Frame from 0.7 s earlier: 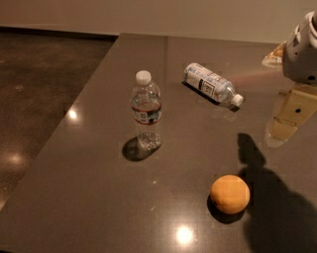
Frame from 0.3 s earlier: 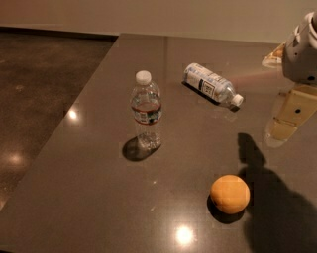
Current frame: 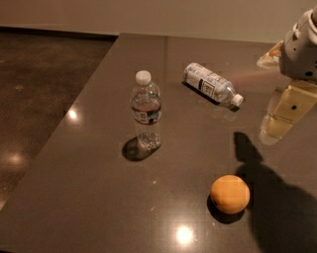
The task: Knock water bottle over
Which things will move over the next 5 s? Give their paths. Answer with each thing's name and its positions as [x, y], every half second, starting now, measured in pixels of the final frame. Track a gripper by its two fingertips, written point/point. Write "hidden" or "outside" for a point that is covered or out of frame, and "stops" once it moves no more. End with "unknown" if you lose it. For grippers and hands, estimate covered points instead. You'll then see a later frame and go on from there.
clear water bottle with red-edged label: [147, 111] [147, 111] [147, 111] [147, 111] [147, 111] [147, 111] [149, 110] [157, 106] [176, 98] [187, 96] [188, 103]
robot gripper with yellow fingers: [266, 141]/[259, 64] [226, 136]/[223, 61] [196, 134]/[198, 63] [170, 134]/[178, 67] [144, 134]/[159, 71] [133, 133]/[145, 77] [133, 122]/[143, 86] [142, 109]/[150, 89] [161, 103]/[167, 85] [174, 103]/[178, 86] [175, 112]/[178, 94]

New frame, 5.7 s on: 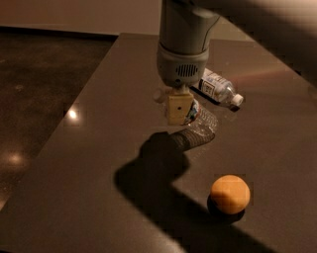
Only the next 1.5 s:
clear water bottle with red-edged label: [189, 113] [188, 122] [186, 132] [186, 138]
robot gripper with yellow fingers: [177, 124]/[178, 105] [174, 141]/[172, 113] [171, 157]/[166, 120] [169, 168]/[161, 126]

